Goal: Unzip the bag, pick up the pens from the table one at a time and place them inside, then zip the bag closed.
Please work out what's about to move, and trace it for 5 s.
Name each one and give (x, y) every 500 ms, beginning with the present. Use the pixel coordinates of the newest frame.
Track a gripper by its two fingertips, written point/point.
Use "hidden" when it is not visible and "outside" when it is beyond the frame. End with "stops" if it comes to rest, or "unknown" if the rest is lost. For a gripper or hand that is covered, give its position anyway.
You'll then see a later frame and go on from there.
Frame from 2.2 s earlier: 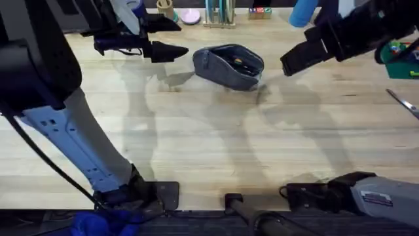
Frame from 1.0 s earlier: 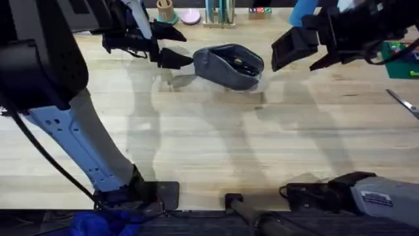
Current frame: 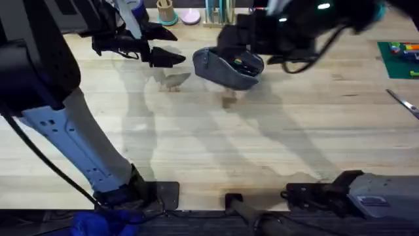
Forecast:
robot's right gripper: (229, 56)/(266, 60) (200, 55)/(234, 58) (197, 55)/(230, 59) (189, 41)/(225, 44) (187, 40)/(223, 45) (188, 46)/(223, 56) (188, 50)/(222, 63) (188, 55)/(220, 68) (191, 57)/(222, 70) (192, 56)/(220, 69) (194, 55)/(221, 68)

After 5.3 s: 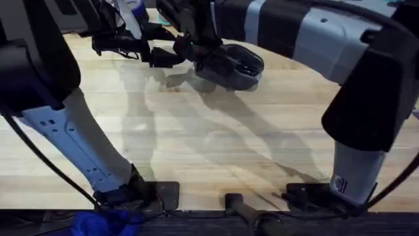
robot's left gripper: (177, 39)/(184, 55) (177, 39)/(184, 54) (177, 39)/(184, 54) (177, 39)/(184, 54) (177, 39)/(184, 54) (177, 39)/(184, 54) (177, 39)/(184, 54) (177, 39)/(184, 54) (177, 39)/(184, 54) (189, 39)/(195, 56) (198, 41)/(202, 57)
robot's right gripper: (195, 58)/(220, 70) (199, 54)/(221, 66) (201, 54)/(218, 63) (206, 58)/(213, 61) (209, 59)/(209, 59) (209, 59)/(209, 59) (210, 60)/(210, 60) (210, 54)/(210, 54) stops

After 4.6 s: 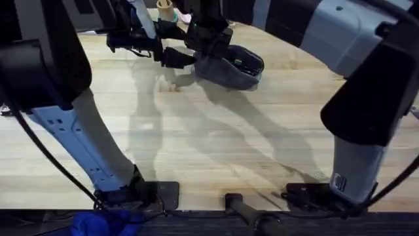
robot's left gripper: (191, 39)/(197, 56) (199, 41)/(203, 57) (199, 42)/(203, 57) (202, 44)/(206, 59) (203, 52)/(203, 52) stops
robot's right gripper: (210, 54)/(210, 54) (210, 54)/(210, 54) (210, 54)/(210, 54) (210, 54)/(210, 54) (210, 54)/(210, 54) (215, 60)/(215, 60) (220, 64)/(220, 64) (220, 63)/(220, 63) (222, 64)/(222, 64) (227, 65)/(227, 65) (233, 68)/(233, 68)

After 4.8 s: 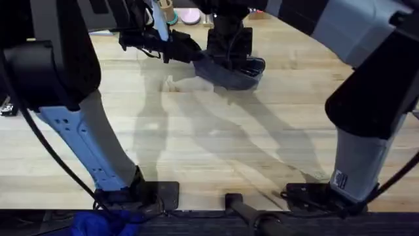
robot's right gripper: (232, 67)/(232, 67) (233, 65)/(233, 65) (237, 65)/(237, 65) (246, 67)/(246, 67) (246, 66)/(247, 66) (256, 58)/(256, 58) (273, 65)/(273, 65) (248, 65)/(281, 73) (240, 56)/(270, 66) (235, 59)/(255, 74) (226, 55)/(244, 71)

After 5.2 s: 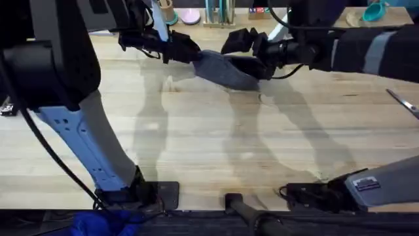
robot's right gripper: (224, 52)/(240, 69) (219, 40)/(234, 59) (220, 29)/(235, 50) (218, 26)/(234, 48) (209, 38)/(228, 56) (208, 35)/(233, 50) (223, 40)/(255, 45) (227, 45)/(260, 31) (218, 41)/(245, 11) (187, 23)/outside (211, 42)/(236, 14)

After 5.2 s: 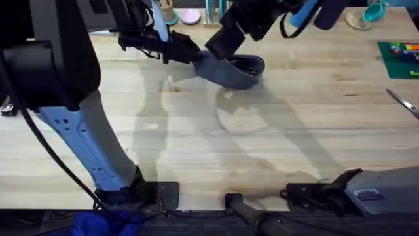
robot's right gripper: (212, 46)/(236, 17) (210, 61)/(228, 36) (215, 76)/(231, 52) (215, 77)/(230, 54) (218, 72)/(227, 58) (221, 67)/(224, 62) (222, 65)/(222, 65) (224, 65)/(224, 65) (227, 68)/(227, 68) (235, 62)/(235, 62) (248, 68)/(248, 68)

